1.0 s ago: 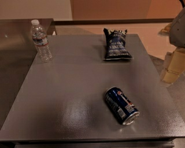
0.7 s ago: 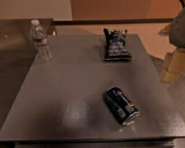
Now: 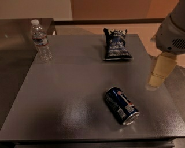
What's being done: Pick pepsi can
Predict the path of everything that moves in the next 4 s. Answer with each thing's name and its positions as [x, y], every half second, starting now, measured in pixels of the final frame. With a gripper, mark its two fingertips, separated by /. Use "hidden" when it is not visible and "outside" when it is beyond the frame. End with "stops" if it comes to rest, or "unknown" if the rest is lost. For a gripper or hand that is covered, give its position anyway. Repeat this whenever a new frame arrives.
blue Pepsi can: [122, 106] [122, 106] [122, 106] [122, 106] [122, 106] [122, 106] [124, 101] [126, 88] [130, 67]
robot gripper: [150, 88]/[151, 40] [129, 97]/[143, 52] [111, 106]/[136, 65] [102, 110]/[137, 79] [101, 112]/[136, 91] [110, 110]/[129, 100] [112, 104]/[131, 94] [114, 91]/[133, 80] [119, 71]/[137, 60]

